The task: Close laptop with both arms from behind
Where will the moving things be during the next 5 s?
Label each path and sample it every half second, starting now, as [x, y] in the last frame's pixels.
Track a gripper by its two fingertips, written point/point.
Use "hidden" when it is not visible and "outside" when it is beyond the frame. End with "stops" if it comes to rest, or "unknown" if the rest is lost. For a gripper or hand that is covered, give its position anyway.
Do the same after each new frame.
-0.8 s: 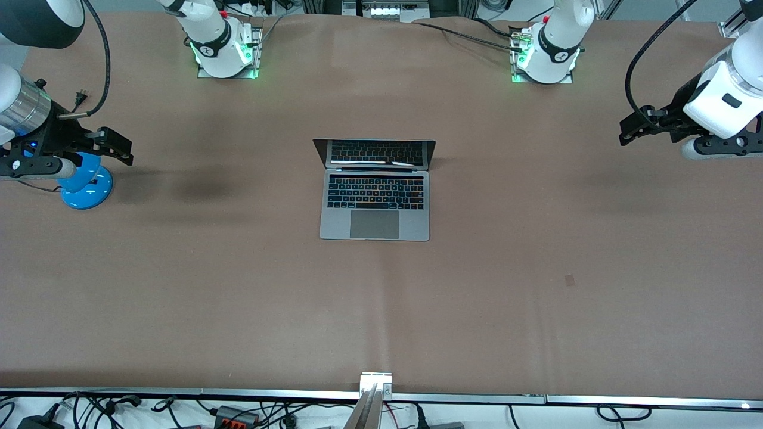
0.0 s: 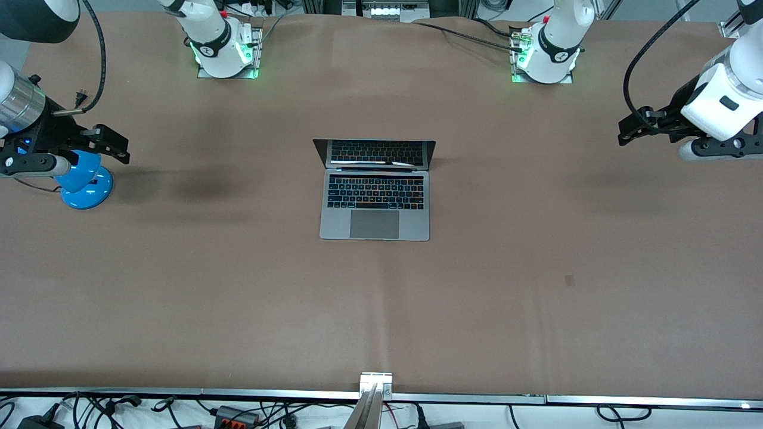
robot's left gripper: [620, 141]/[667, 139] [614, 147]/[657, 146] [613, 147]/[632, 147] [577, 137]/[578, 137] [500, 103]/[500, 103] [462, 80]/[462, 80] [414, 89]/[414, 89] [404, 106]/[404, 106] [396, 119]/[396, 119] [398, 144]/[398, 144] [404, 169]/[405, 170]
robot's right gripper: [79, 162]/[126, 160] [84, 156]/[130, 154] [108, 155]/[121, 155] [142, 144]/[142, 144] [196, 125]/[197, 125] [238, 113]/[239, 113] [276, 119]/[276, 119] [313, 131]/[313, 131] [325, 145]/[325, 145] [332, 159]/[332, 159] [337, 174]/[337, 174]

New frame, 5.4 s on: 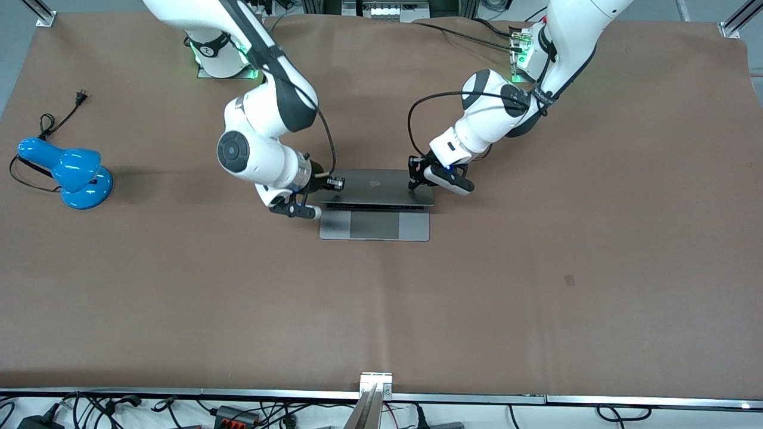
robot's left gripper: [408, 186]/[409, 186] [412, 200]/[412, 200] [413, 210]/[413, 210] [412, 214]/[412, 214] [411, 216]/[416, 218] [419, 198]/[441, 209] [468, 175]/[498, 192] [537, 156]/[577, 170] [620, 159]/[665, 159] [638, 151]/[684, 149] [639, 142]/[685, 140]
robot's right gripper: [338, 188]/[338, 188] [337, 206]/[337, 206] [339, 216]/[339, 216] [340, 225]/[340, 225] [334, 235]/[334, 235] [285, 230]/[285, 230] [203, 200]/[204, 200] [148, 180]/[149, 180] [135, 178]/[141, 177] [95, 180]/[131, 178] [70, 171]/[115, 168]

